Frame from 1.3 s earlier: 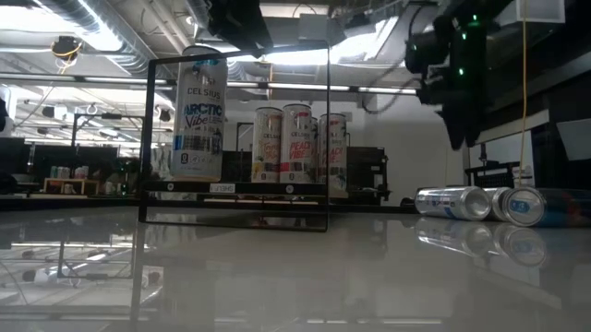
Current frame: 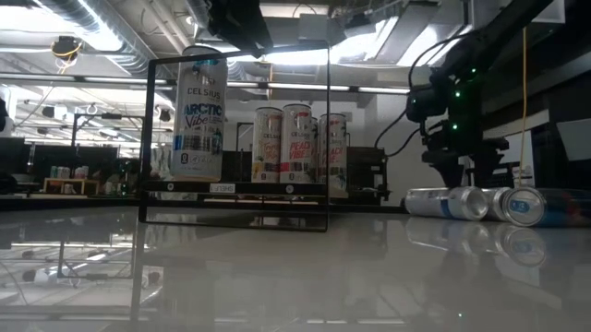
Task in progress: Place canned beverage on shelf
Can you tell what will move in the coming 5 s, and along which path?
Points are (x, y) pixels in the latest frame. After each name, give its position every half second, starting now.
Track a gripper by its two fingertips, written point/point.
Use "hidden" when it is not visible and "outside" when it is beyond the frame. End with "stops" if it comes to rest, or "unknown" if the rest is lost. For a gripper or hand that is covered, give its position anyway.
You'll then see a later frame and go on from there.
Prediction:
white and pink Peach Vibe can: (481, 203) (479, 203) (477, 202) (475, 202) (425, 159) (376, 111) (348, 86) (343, 106) (332, 128) (330, 141) (331, 141)
white can with dark blue band: (446, 203) (434, 203) (421, 202) (409, 202) (395, 201) (386, 201) stops
robot's right gripper: (452, 198)/(478, 190) (455, 212)/(481, 203) (456, 211)/(473, 204) (445, 206)/(460, 202) (409, 163)/(424, 170) (349, 98)/(359, 112) (333, 56)/(342, 71) (326, 99)/(338, 107) (318, 126)/(332, 130) (316, 135)/(331, 138) (314, 137)/(332, 140)

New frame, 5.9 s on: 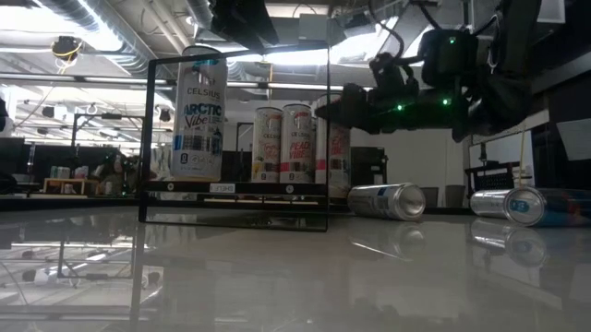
robot's left gripper: (265, 53)/(276, 44) (264, 53)/(276, 44) (265, 53)/(276, 44) (273, 48)/(279, 33) stops
robot's right gripper: (317, 111)/(335, 116) (326, 70)/(344, 79) (339, 25)/(353, 35) (363, 101)/(368, 106) (348, 147)/(351, 148) (341, 159)/(342, 160) (337, 155)/(338, 155) (332, 145)/(333, 146) (325, 134)/(326, 135) (316, 143)/(317, 144) (317, 145)/(318, 145)

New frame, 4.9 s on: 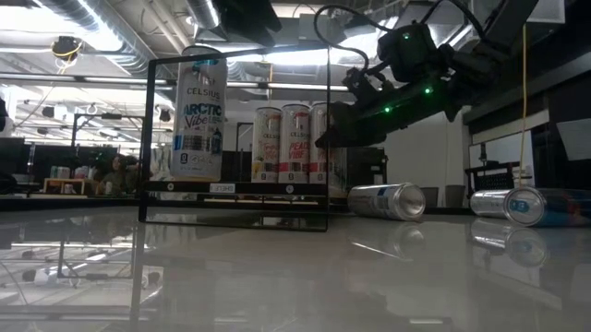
silver and blue can: hidden hidden hidden hidden hidden hidden hidden hidden hidden (30, 169) (72, 135)
robot's left gripper: (274, 46)/(279, 31) (238, 32)/(245, 5) (131, 49)/(147, 26) (22, 70)/(46, 57) outside outside outside outside outside outside/(13, 191) (87, 153)/(114, 135)
robot's right gripper: (317, 145)/(319, 145) (317, 130)/(319, 131) (321, 117)/(322, 118) (321, 93)/(322, 93) (319, 90)/(320, 91) (318, 88)/(321, 92) (318, 88)/(321, 92) (318, 88)/(321, 92) (318, 88)/(321, 92) (318, 87)/(321, 92) (311, 72)/(315, 77)

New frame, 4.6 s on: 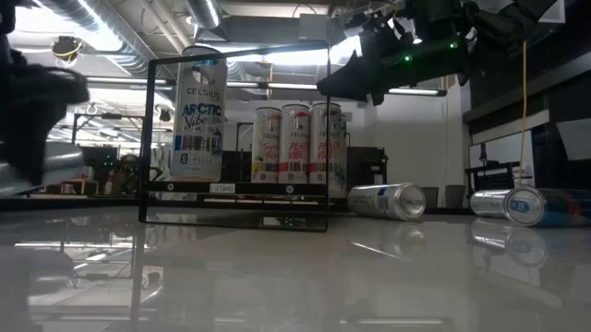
silver and blue can: (30, 169) (82, 127) (135, 85) (177, 74) (212, 81) (240, 113) (245, 131) (246, 134) (245, 138) (244, 141) (247, 151)
robot's left gripper: outside/(39, 179) (99, 145)/(123, 127) (143, 105)/(160, 88) (187, 90)/(204, 79) (230, 105)/(245, 96) (246, 133)/(261, 126) (245, 147)/(261, 142) (247, 150)/(261, 146) (244, 154)/(258, 152) (243, 159)/(256, 157) (243, 159)/(256, 157)
robot's right gripper: (317, 87)/(320, 91) (309, 72)/(313, 77) (304, 61)/(307, 67) (303, 60)/(307, 66) (304, 62)/(308, 67) stops

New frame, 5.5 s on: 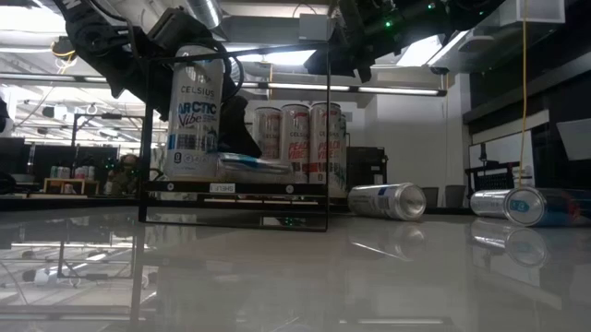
robot's left gripper: (242, 159)/(259, 155) (242, 159)/(259, 156) (253, 144)/(271, 138) (251, 124)/(267, 116) (245, 128)/(261, 112) (247, 166)/(264, 154) (247, 167)/(264, 156) (247, 165)/(263, 160) (239, 173)/(253, 170) (233, 179)/(245, 177) (236, 175)/(245, 174)

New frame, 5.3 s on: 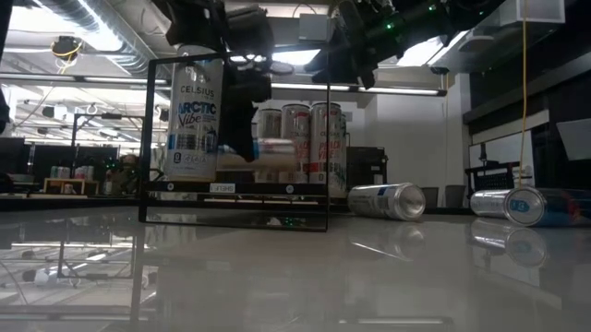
silver and blue can: (256, 155) (267, 121) (288, 89) (305, 56) (313, 41) (315, 36) (314, 35) (313, 35) (313, 35) (314, 31) (316, 25)
robot's left gripper: (239, 160)/(248, 157) (247, 130)/(256, 126) (279, 99)/(291, 95) (297, 67)/(309, 63) (303, 49)/(316, 46) (303, 46)/(316, 42) (300, 46)/(314, 43) (301, 47)/(315, 44) (301, 47)/(314, 44) (301, 44)/(315, 41) (303, 39)/(318, 34)
robot's right gripper: (306, 70)/(313, 81) (307, 51)/(313, 66) (329, 16)/(333, 33) (334, 12)/(337, 29) outside/(334, 21) outside/(335, 22) outside/(335, 21) outside/(339, 26) outside/(337, 24) outside/(337, 28) outside/(324, 31)

